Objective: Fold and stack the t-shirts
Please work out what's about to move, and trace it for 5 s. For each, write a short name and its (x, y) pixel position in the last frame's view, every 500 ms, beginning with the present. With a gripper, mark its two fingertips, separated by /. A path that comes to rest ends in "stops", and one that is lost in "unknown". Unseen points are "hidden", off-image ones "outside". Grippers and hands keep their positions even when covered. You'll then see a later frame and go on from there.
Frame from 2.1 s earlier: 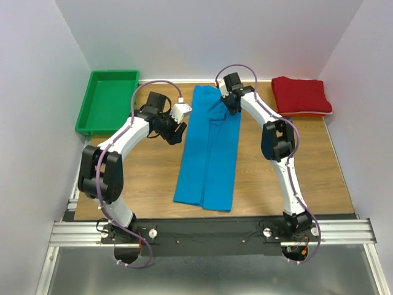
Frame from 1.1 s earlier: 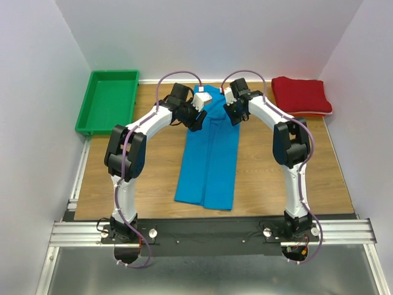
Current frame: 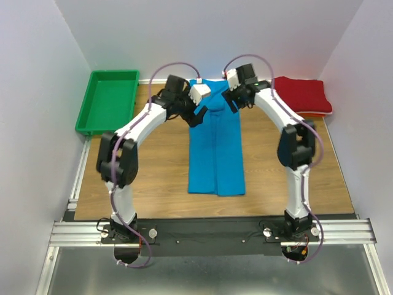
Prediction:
blue t-shirt: (216, 138) (216, 138) (216, 138) (216, 138) (216, 138) (215, 140) (215, 142) (215, 133) (215, 128) stops
robot's left gripper: (192, 108)/(202, 122) (187, 101)/(193, 124) (198, 184)/(194, 198) (197, 186)/(193, 197) (196, 190)/(196, 190) (201, 198)/(201, 198) (199, 181)/(199, 181) (198, 143)/(198, 143) (196, 125)/(196, 125) (193, 120)/(192, 124) (190, 129)/(190, 137)
robot's right gripper: (231, 110)/(243, 102) (240, 125)/(249, 105) (246, 193)/(245, 178) (242, 199)/(239, 189) (239, 192)/(239, 191) (241, 197)/(241, 197) (241, 179)/(241, 179) (240, 145)/(240, 145) (235, 125)/(235, 125) (233, 125)/(232, 116) (242, 139)/(242, 129)

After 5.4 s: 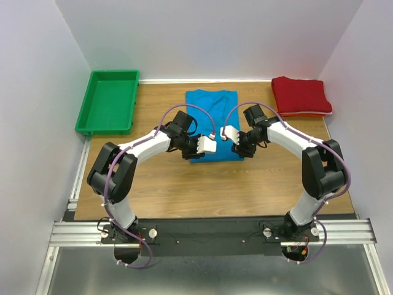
blue t-shirt: (214, 127) (214, 127) (212, 121) (212, 119) (216, 149) (218, 154) (215, 153) (216, 174) (216, 174) (216, 166) (216, 163)
robot's left gripper: (200, 150)/(199, 158) (199, 157)/(199, 164) (197, 146)/(197, 146) (194, 145)/(194, 145) (195, 158)/(195, 158) (199, 136)/(199, 136) (196, 141)/(196, 141) (195, 168)/(195, 168) (197, 150)/(197, 150) (191, 140)/(191, 146) (188, 124)/(195, 139)
robot's right gripper: (240, 157)/(240, 149) (239, 162)/(239, 156) (238, 148)/(238, 148) (240, 142)/(240, 142) (248, 160)/(248, 160) (249, 143)/(249, 143) (240, 143)/(240, 143) (242, 164)/(242, 164) (243, 153)/(243, 153) (240, 148)/(242, 143) (237, 143)/(244, 136)

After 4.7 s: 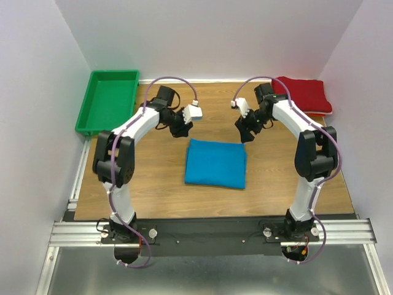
blue t-shirt: (216, 163) (216, 163) (216, 158) (217, 152) stops
robot's left gripper: (186, 128)/(188, 136) (197, 142)/(204, 154) (199, 135)/(206, 141) (199, 140)/(205, 146) (206, 170)/(212, 169) (200, 170)/(204, 168) (201, 133)/(209, 145) (234, 156)/(234, 171) (240, 166)/(239, 177) (243, 169)/(243, 169) (243, 163)/(243, 163)
robot's right gripper: (242, 142)/(248, 132) (230, 155)/(237, 151) (227, 141)/(233, 141) (228, 132)/(234, 136) (218, 158)/(225, 169) (226, 158)/(230, 168) (242, 143)/(249, 146) (265, 146)/(277, 156) (264, 154)/(273, 168) (258, 157)/(263, 170) (242, 150)/(247, 162)

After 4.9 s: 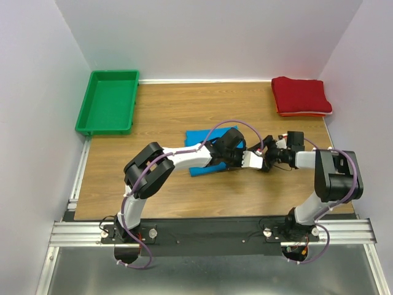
blue t-shirt: (214, 152) (214, 152) (212, 150) (219, 141) (244, 112) (259, 97) (269, 90) (273, 86) (277, 83) (281, 84) (286, 85)
robot's left gripper: (242, 163)/(242, 163) (242, 162)/(242, 162) (241, 159)/(241, 159) (232, 151)/(234, 163) (214, 150)/(218, 167) (210, 153)/(215, 170) stops
robot's right gripper: (246, 151)/(250, 163) (235, 147)/(238, 154) (230, 140)/(232, 144) (234, 132)/(234, 132) (255, 96)/(255, 96) (270, 78)/(270, 78) (276, 68)/(276, 68) (280, 62)/(280, 62) (285, 57)/(285, 57) (291, 57)/(291, 57) (297, 60)/(297, 60)

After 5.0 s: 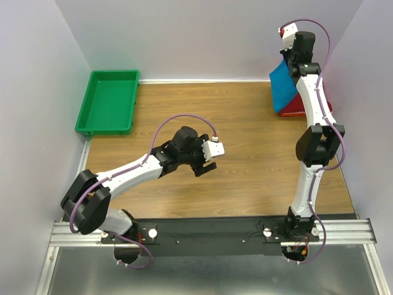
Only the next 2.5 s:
blue t-shirt: (285, 85) (294, 86) (300, 91) (303, 92) stops
robot's left gripper: (208, 151)/(212, 169) (207, 153)/(211, 171) (204, 151)/(209, 168) (184, 119)/(194, 134) (141, 100)/(155, 109) unknown
robot's right gripper: (296, 60)/(296, 60) (314, 63)/(314, 63) (310, 71)/(326, 64) (308, 65)/(330, 58) (282, 104)/(301, 102) unknown

